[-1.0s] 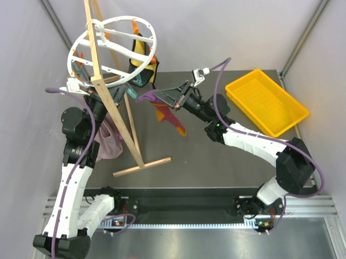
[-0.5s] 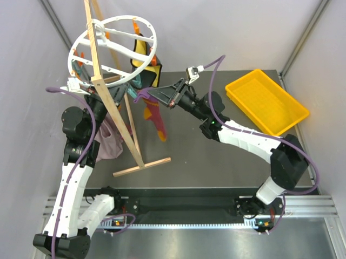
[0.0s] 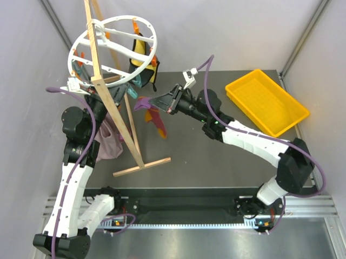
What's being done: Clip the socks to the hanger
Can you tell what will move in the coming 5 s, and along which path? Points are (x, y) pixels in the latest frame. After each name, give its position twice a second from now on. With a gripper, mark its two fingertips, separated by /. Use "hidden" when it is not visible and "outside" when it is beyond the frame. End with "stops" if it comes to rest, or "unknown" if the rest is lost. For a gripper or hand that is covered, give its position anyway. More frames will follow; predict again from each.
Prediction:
red and purple striped sock: (153, 114) (203, 111) (220, 117) (217, 131) (216, 132) (216, 132) (205, 127) (171, 118) (157, 120) (151, 110) (152, 108)
robot's right gripper: (149, 100)/(149, 100) (209, 85)/(209, 85) (203, 126)/(209, 129) (185, 119)/(195, 118) (197, 134)/(207, 130) (200, 135)/(202, 134) (198, 121)/(198, 121) (170, 112)/(170, 112) (155, 106)/(155, 106) (153, 100)/(153, 100) (154, 100)/(154, 100)

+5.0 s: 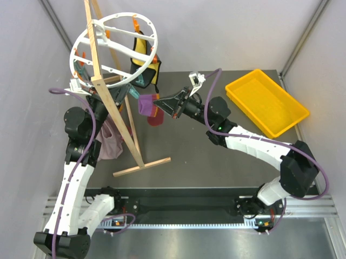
red and purple striped sock: (152, 108) (150, 108) (148, 108) (148, 109) (147, 109) (143, 111) (140, 119) (146, 119) (139, 118) (137, 121) (135, 119)
white round clip hanger: (114, 50) (114, 50) (114, 50) (114, 51) (113, 52) (112, 54) (109, 59) stops
wooden stand: (115, 97) (115, 97) (115, 97) (115, 97) (115, 97) (113, 100) (110, 105) stops
yellow and black sock: (145, 62) (145, 62) (145, 61) (144, 61) (144, 63) (141, 63) (134, 64) (133, 65) (138, 65) (138, 67) (140, 66)
robot's left gripper: (129, 84)/(129, 84) (129, 84)/(129, 84) (129, 84)/(129, 84) (128, 87)/(129, 84) (126, 92)/(130, 86) (120, 102)/(126, 93) (95, 117)/(104, 109) (85, 120)/(92, 109) (58, 126)/(67, 113) (70, 130)/(80, 117) (77, 133)/(87, 120)
robot's right gripper: (154, 100)/(154, 100) (152, 99)/(152, 99) (147, 97)/(147, 97) (145, 96)/(145, 96) (142, 96)/(143, 95) (140, 101)/(145, 98) (147, 108)/(159, 103) (152, 113)/(165, 107) (153, 154)/(165, 144) (148, 185)/(148, 185) (140, 178)/(140, 178)

